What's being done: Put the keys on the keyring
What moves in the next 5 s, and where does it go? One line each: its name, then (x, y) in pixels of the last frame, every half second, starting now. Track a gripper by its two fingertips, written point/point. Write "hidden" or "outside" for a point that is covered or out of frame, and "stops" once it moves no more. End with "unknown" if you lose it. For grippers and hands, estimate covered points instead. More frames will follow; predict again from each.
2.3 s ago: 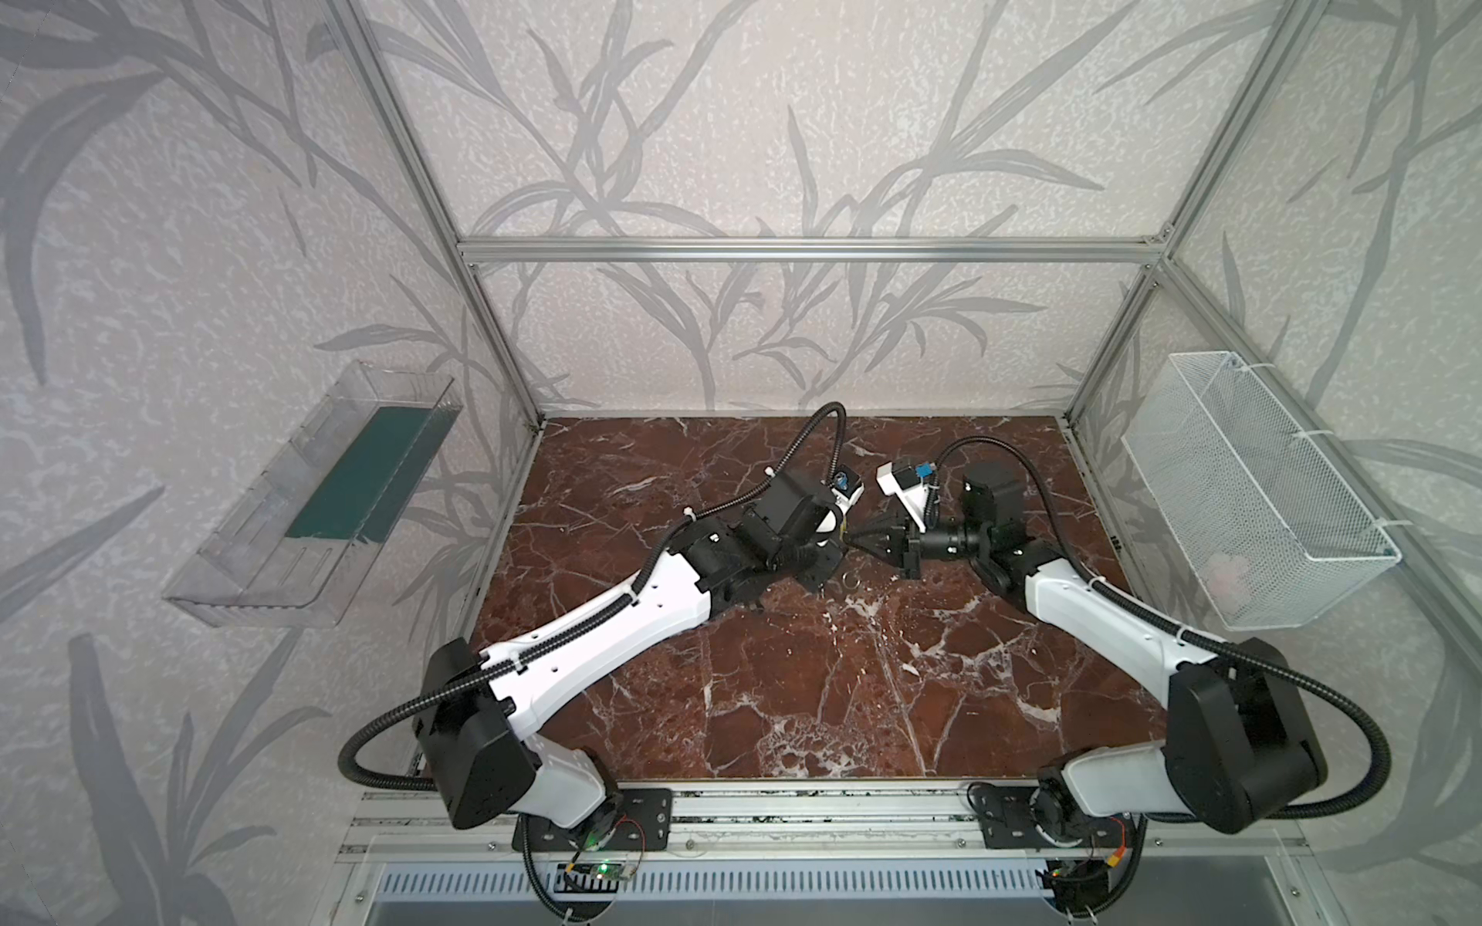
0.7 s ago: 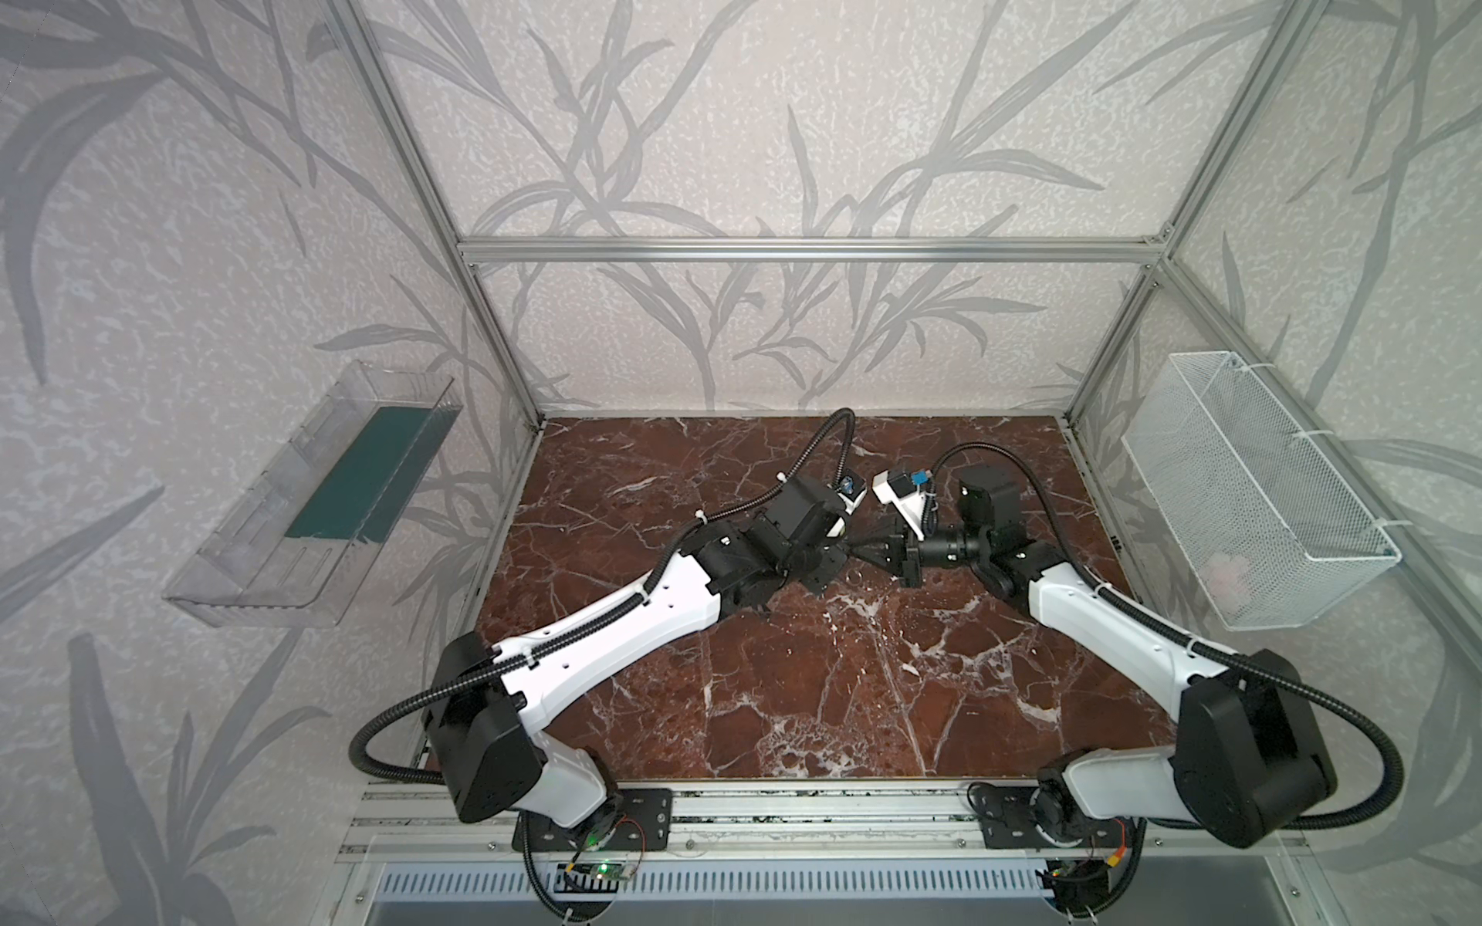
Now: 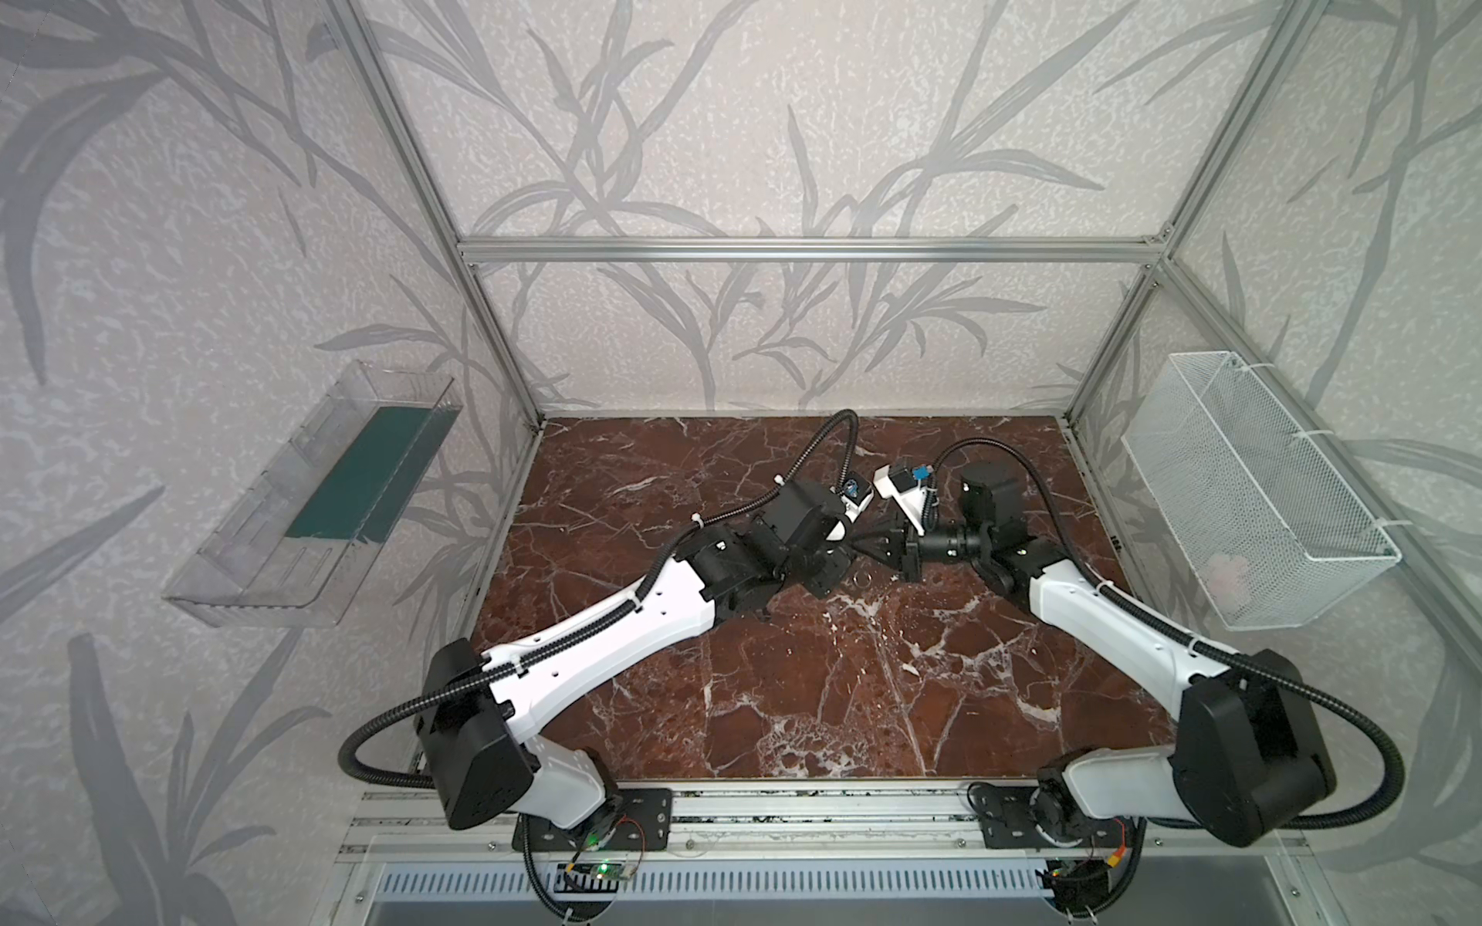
yellow-headed key: hidden hidden hidden hidden (873, 535) (859, 543) (849, 550) stops

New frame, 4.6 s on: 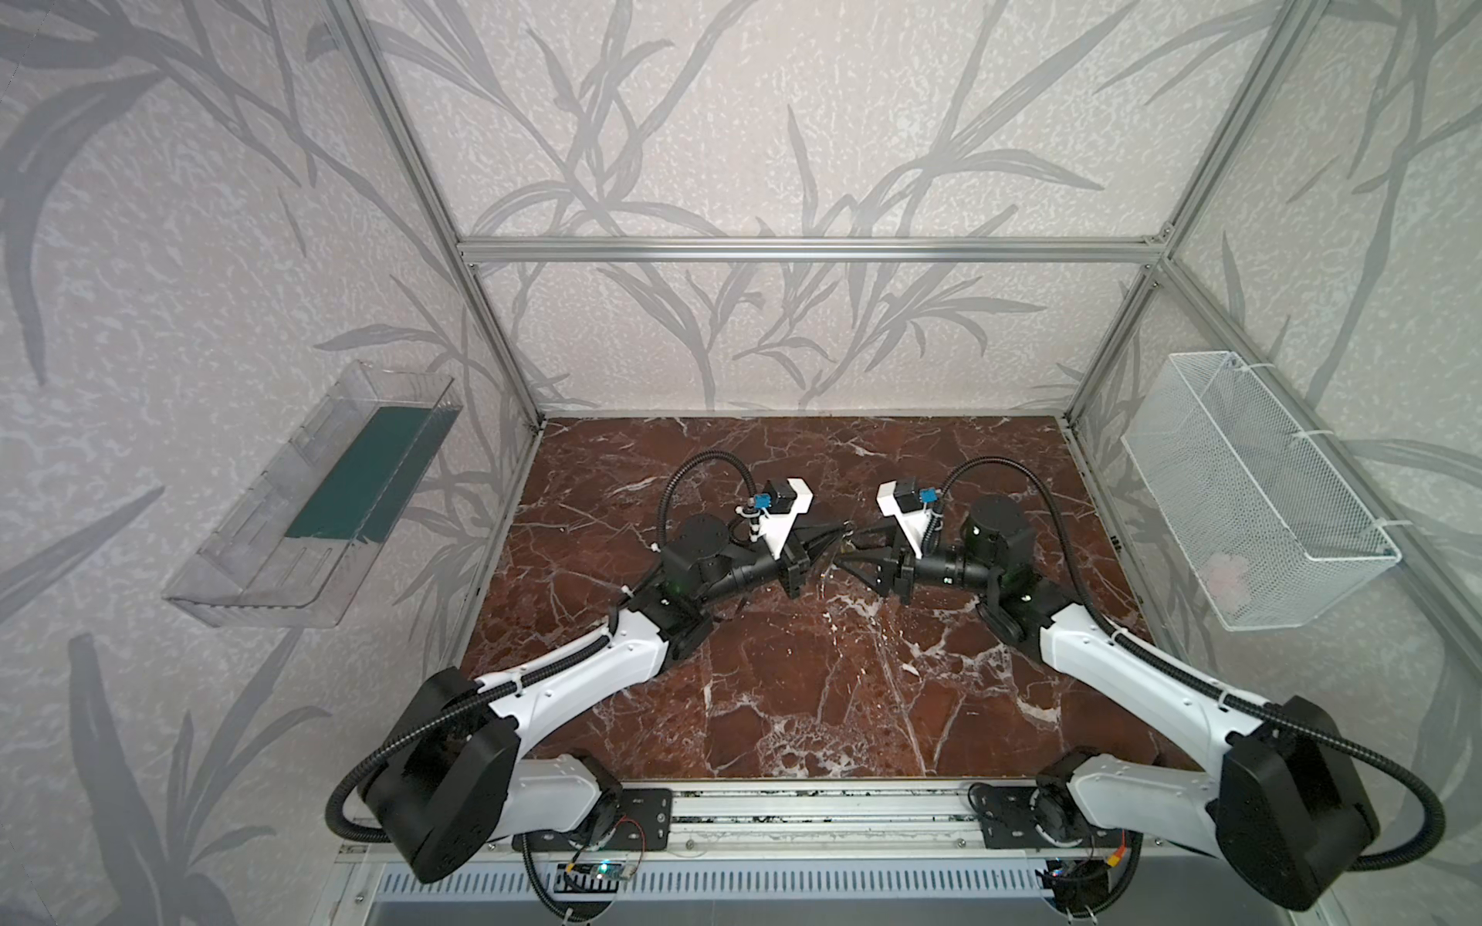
left gripper: (850, 526)/(852, 530) (848, 531)/(851, 536) (848, 536)/(849, 540) (845, 536)/(846, 541) (842, 536)/(844, 540) (828, 532)/(830, 538) (830, 543)/(832, 550) (849, 560)/(852, 567) (857, 563)/(859, 569) (850, 551)/(852, 558) (850, 551)/(852, 558)

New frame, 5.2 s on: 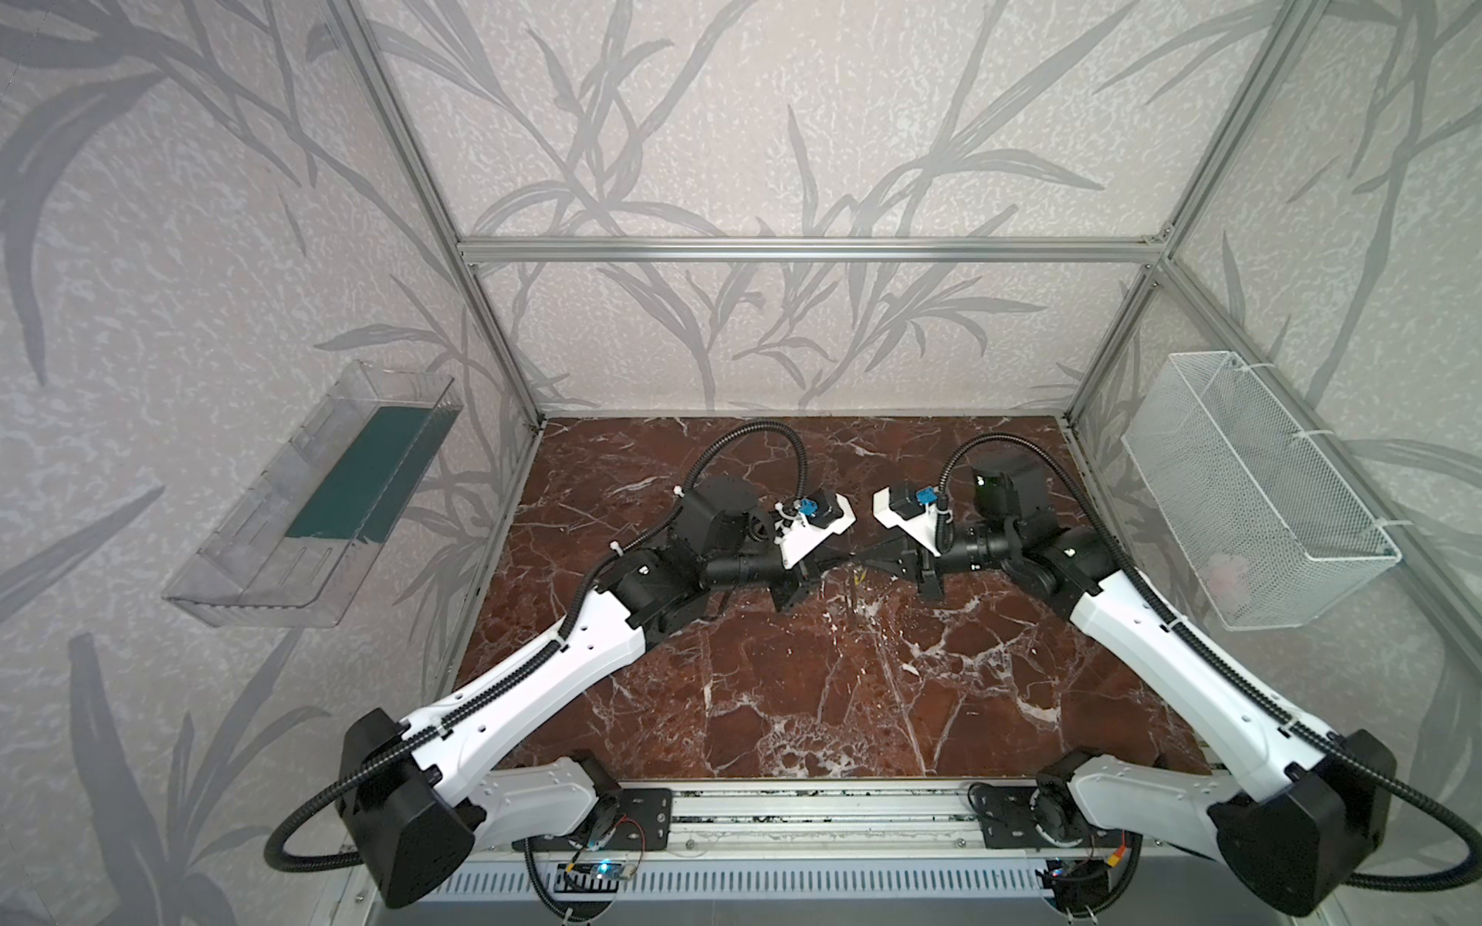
yellow-headed key: (857, 572) (859, 567) (861, 542) (851, 513) hidden hidden (859, 556) (858, 558) (860, 560) (867, 568) (868, 569)
metal plate with keyring: (850, 560) (850, 560) (855, 535) (850, 531) (836, 528) (838, 534) (845, 541) (848, 544) (850, 551) stops
left gripper: (850, 551)/(852, 558) (850, 549)/(852, 556) (850, 521)/(852, 526) (846, 515)/(848, 519) (849, 516)/(852, 521) (848, 520)/(850, 525) (848, 526)/(850, 530) (848, 528)/(850, 532) (849, 536)/(851, 541) stops
right gripper: (852, 553)/(852, 560) (852, 549)/(852, 556) (871, 530)/(866, 544) (860, 518)/(860, 528) (849, 526)/(845, 542) (848, 534)/(841, 552) (857, 538)/(853, 553) stops

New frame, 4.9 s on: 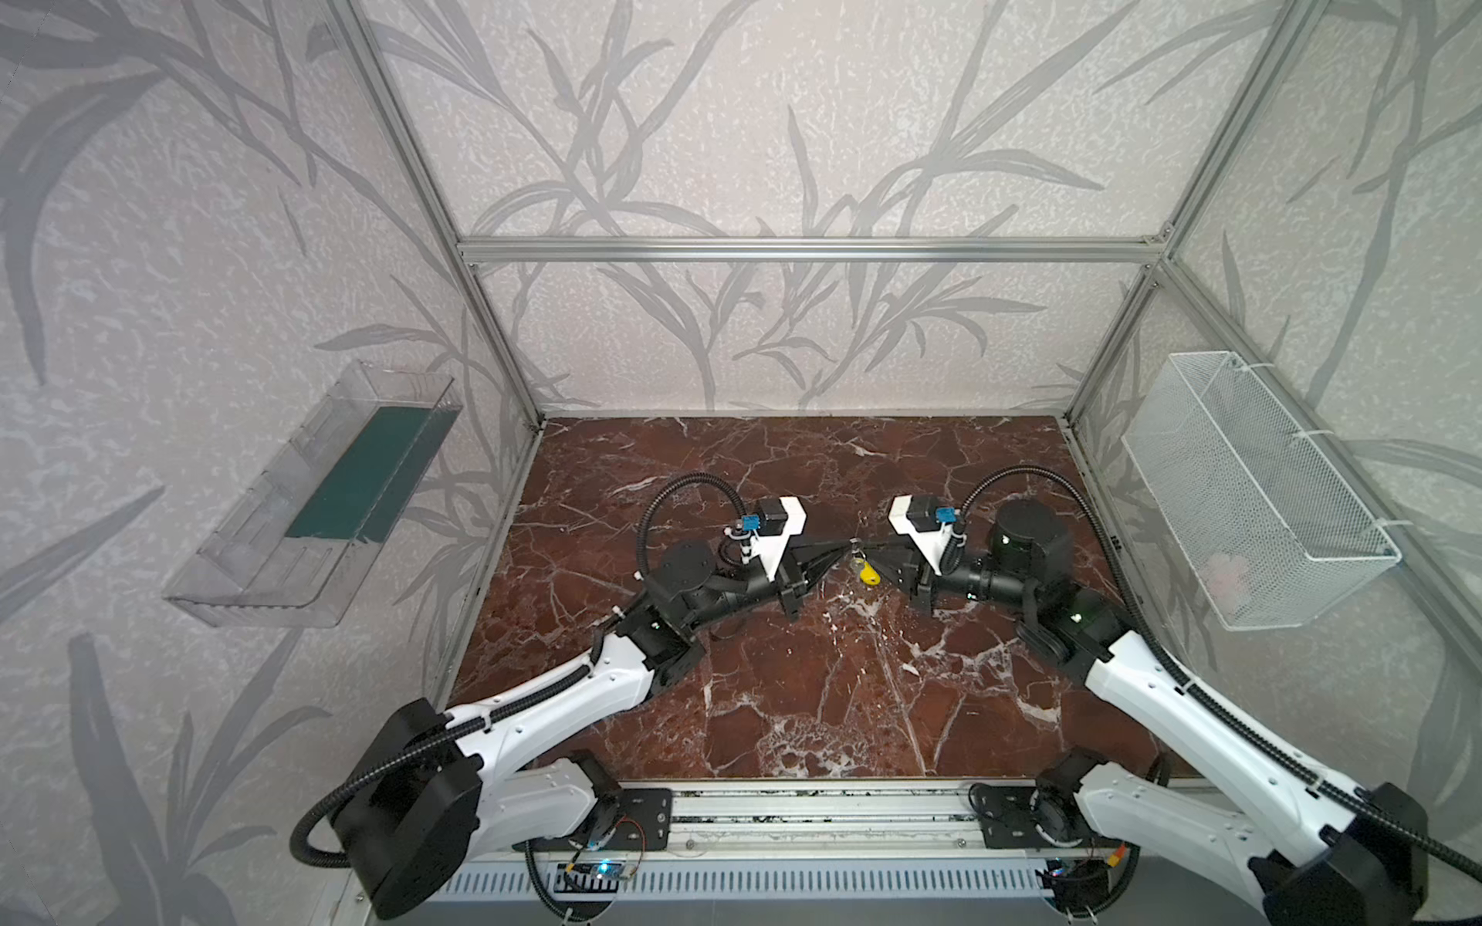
left gripper: (850, 542)/(852, 546) (850, 542)/(852, 546) (852, 545)/(854, 550) (855, 546)/(857, 551) (850, 545)/(852, 549) (852, 549)/(855, 553) (849, 546)/(852, 551) (843, 542)/(845, 547) (817, 531)/(819, 538) (830, 554)/(832, 561) (837, 566)/(839, 573)

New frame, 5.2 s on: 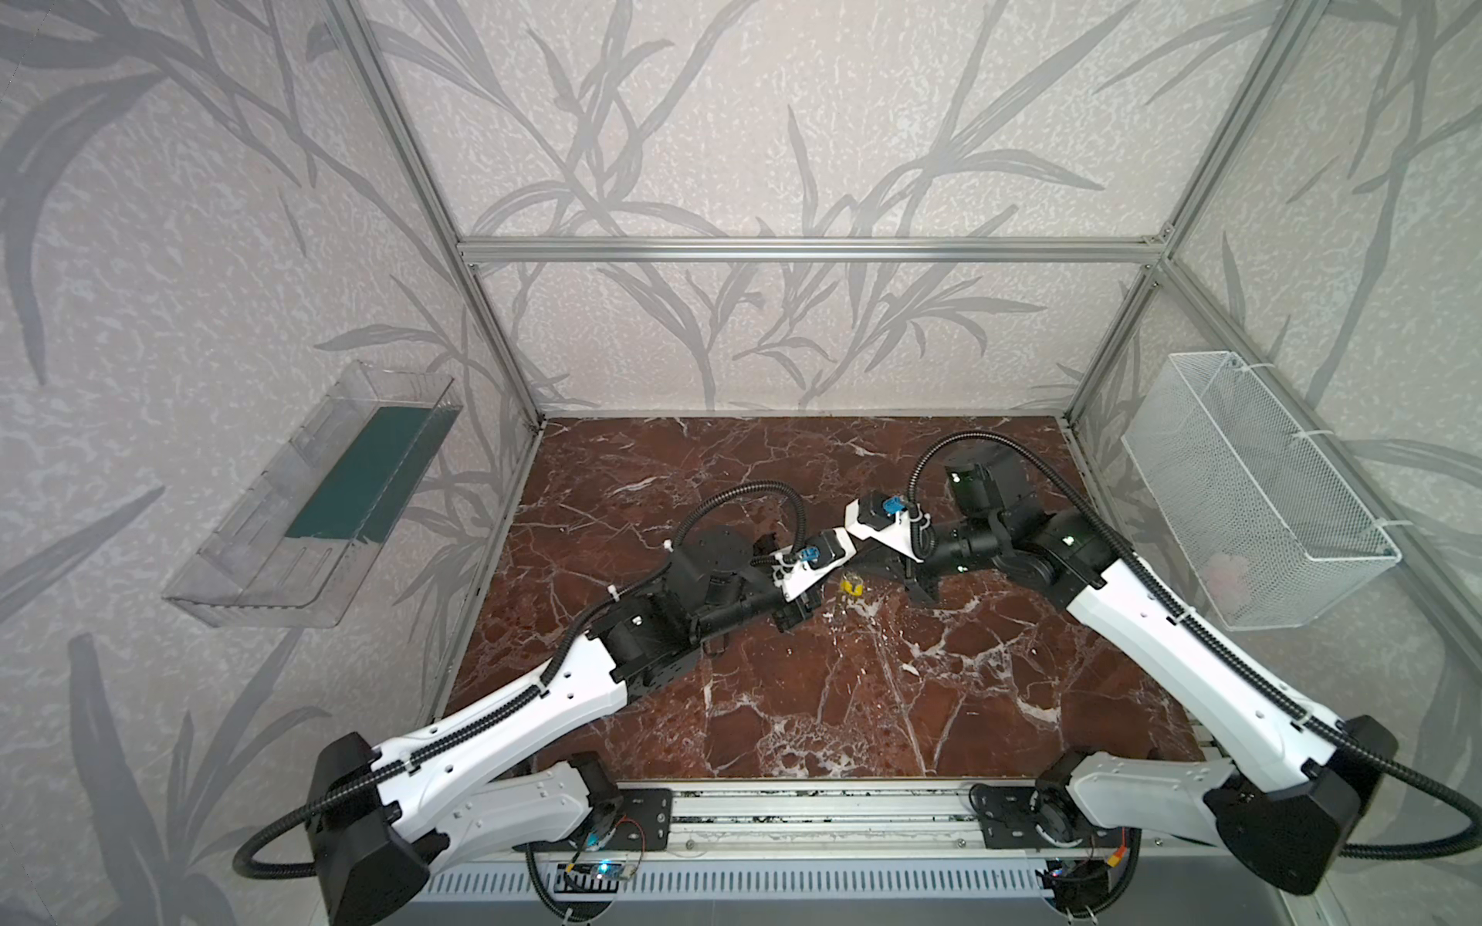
yellow-headed key: (852, 583) (850, 583) (838, 560) (836, 549) hidden hidden hidden hidden hidden hidden hidden
metal plate with keyring: (845, 572) (845, 572) (838, 547) (833, 535) (829, 534) (820, 533) (824, 539) (830, 542) (828, 541) (819, 540) (813, 539)
left gripper: (838, 567)/(841, 574) (838, 567)/(841, 574) (838, 536)/(841, 541) (836, 521)/(838, 526) stops
right gripper: (843, 560)/(843, 567) (843, 560)/(843, 567) (862, 539)/(856, 552) (860, 521)/(854, 536) (843, 528)/(840, 546) (843, 549)/(839, 572) (848, 549)/(845, 568) (853, 539)/(849, 550) (846, 532)/(844, 543) (837, 532)/(835, 546) (834, 536)/(834, 552)

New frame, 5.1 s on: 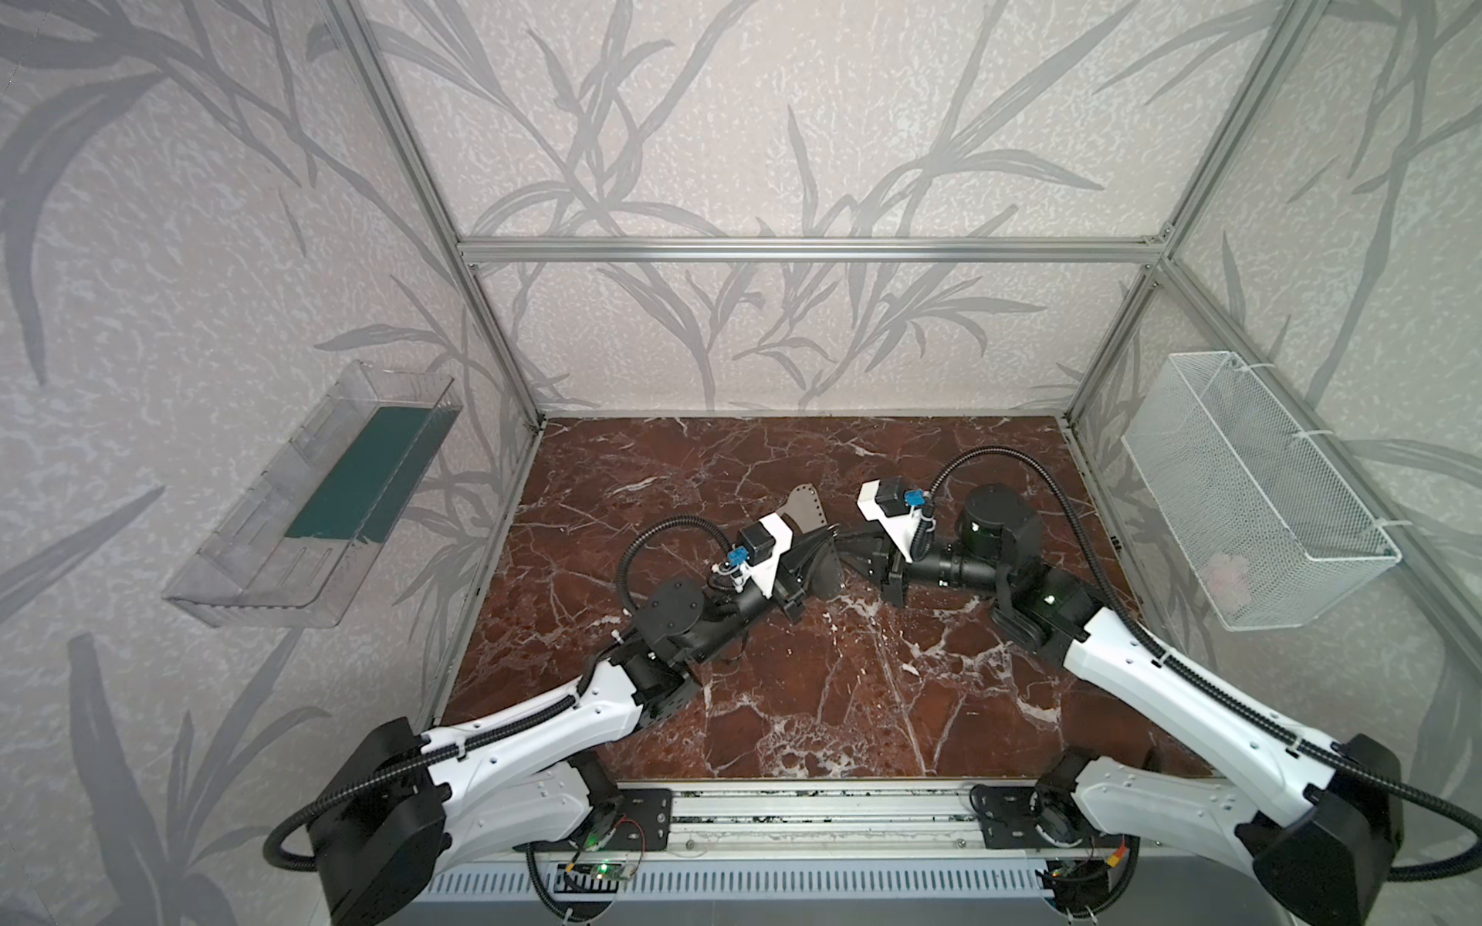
metal plate with keyring: (813, 539) (824, 546) (837, 552) (839, 556) (839, 556) (836, 553) (834, 553) (834, 558) (839, 566) (834, 573) (831, 576)
left gripper: (831, 526)/(834, 530) (838, 532)/(840, 537) (844, 537)/(846, 542) (847, 542)/(849, 546) (843, 541)/(845, 546) (836, 540)/(838, 545) (830, 543)/(832, 547) (834, 541)/(837, 548) (832, 559)/(834, 566) (823, 568)/(825, 575) (820, 565)/(822, 572)

